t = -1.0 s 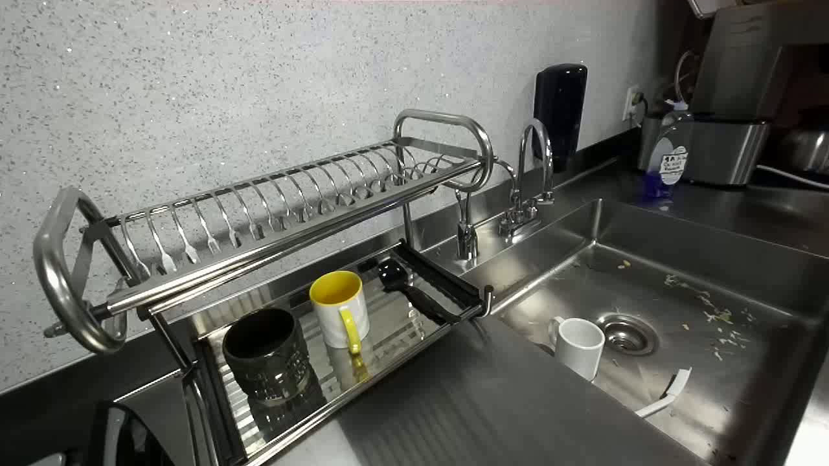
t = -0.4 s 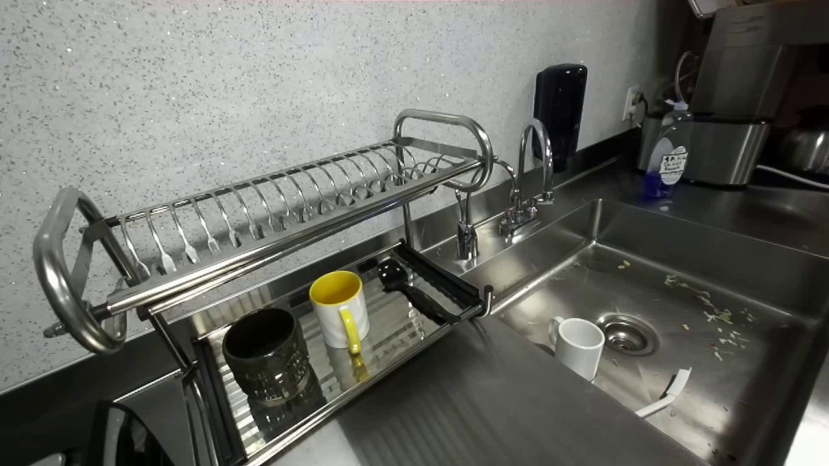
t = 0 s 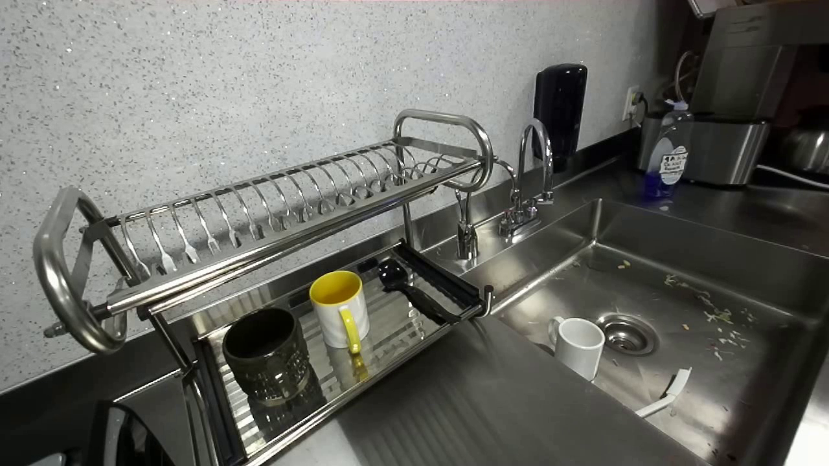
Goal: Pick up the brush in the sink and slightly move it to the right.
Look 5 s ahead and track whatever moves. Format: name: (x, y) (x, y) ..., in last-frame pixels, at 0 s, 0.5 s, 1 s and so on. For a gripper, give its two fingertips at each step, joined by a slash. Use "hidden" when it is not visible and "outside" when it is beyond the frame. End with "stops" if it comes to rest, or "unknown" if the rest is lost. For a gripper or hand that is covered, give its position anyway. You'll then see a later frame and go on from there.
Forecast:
white dish brush: (646, 409) (646, 409) (646, 409) (646, 409) (646, 409) (646, 409) (646, 409) (646, 405) (645, 401) (649, 390) (670, 375)
gripper: outside outside outside (750, 260)/(793, 298) (723, 298)/(760, 336) (712, 305)/(746, 343) (678, 341)/(704, 382) (658, 367)/(686, 409) (651, 381)/(666, 405) (652, 390)/(655, 394) (673, 379)/(675, 383)

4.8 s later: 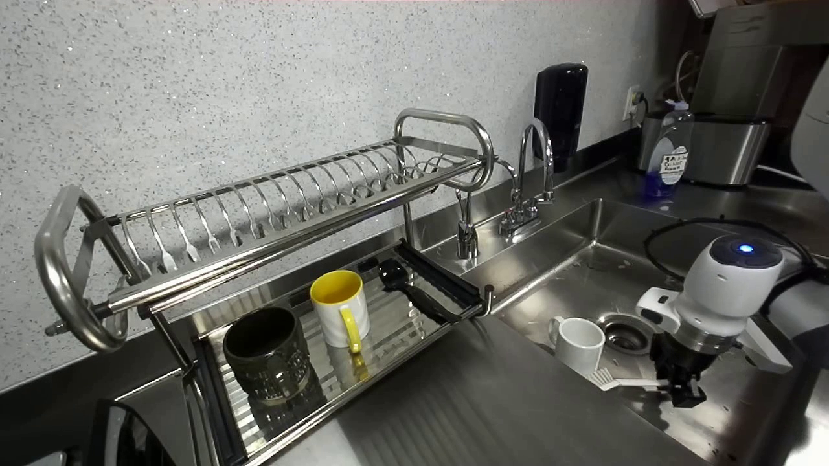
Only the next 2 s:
white dish brush: (659, 383) (687, 364) (710, 361) (678, 362) (647, 367)
gripper: (660, 387)/(662, 392) (694, 373)/(694, 377) (723, 370)/(721, 373) (732, 367)/(718, 378) (782, 337)/(751, 368)

